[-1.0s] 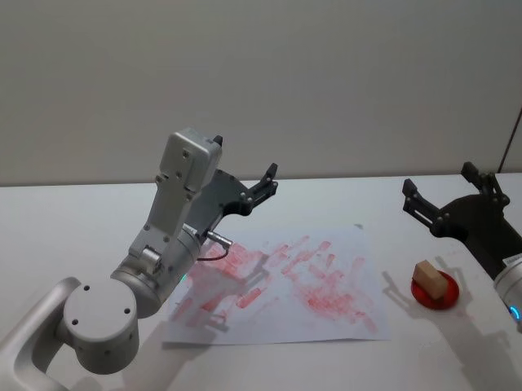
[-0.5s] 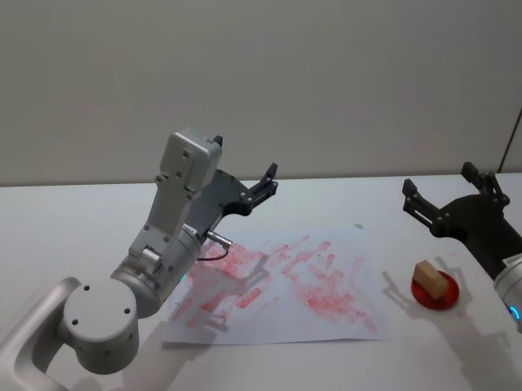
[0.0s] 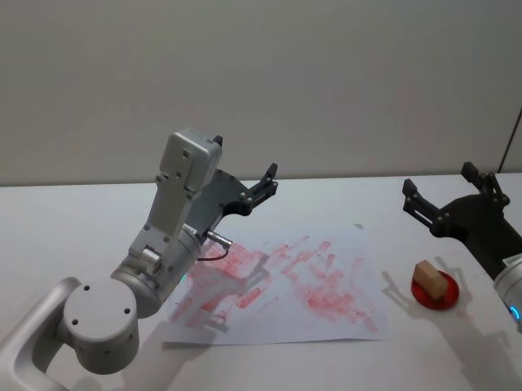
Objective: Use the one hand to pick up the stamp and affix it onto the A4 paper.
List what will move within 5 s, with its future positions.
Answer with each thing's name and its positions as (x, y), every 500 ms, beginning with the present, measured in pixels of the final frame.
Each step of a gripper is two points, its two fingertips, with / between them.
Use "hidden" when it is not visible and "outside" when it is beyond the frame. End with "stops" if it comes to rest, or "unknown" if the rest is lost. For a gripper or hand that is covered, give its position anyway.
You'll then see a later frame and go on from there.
wooden block stamp: (431, 279) (431, 279) (431, 279) (431, 279) (431, 279) (431, 279) (432, 278) (433, 277) (424, 251) (399, 227) (362, 228)
robot's right gripper: (407, 187)/(462, 170) (413, 197)/(469, 180) (430, 246)/(486, 230) (434, 289)/(488, 272) (425, 296)/(475, 276) (415, 291)/(459, 270) (421, 284)/(445, 273) (428, 281)/(438, 276) (425, 262)/(436, 256) (393, 215)/(404, 208) (355, 225)/(364, 217)

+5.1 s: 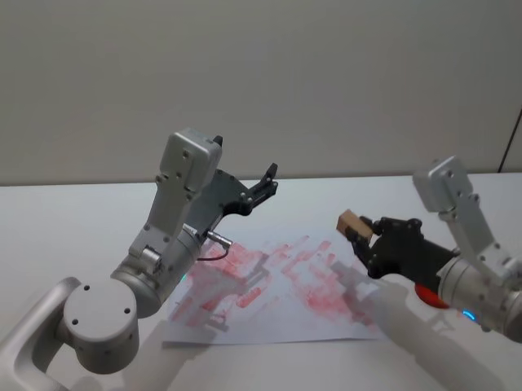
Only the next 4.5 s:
wooden block stamp: (354, 228) (349, 258) (348, 275) (347, 282) (349, 265) (360, 218) (418, 211) (439, 241) (439, 260) (435, 268)
robot's right gripper: (351, 233)/(361, 225) (346, 265)/(355, 257) (345, 281)/(354, 274) (343, 292)/(352, 285) (339, 284)/(348, 277) (356, 224)/(366, 217) (413, 217)/(424, 212) (437, 248)/(448, 243) (435, 266)/(446, 261) (429, 273)/(439, 268)

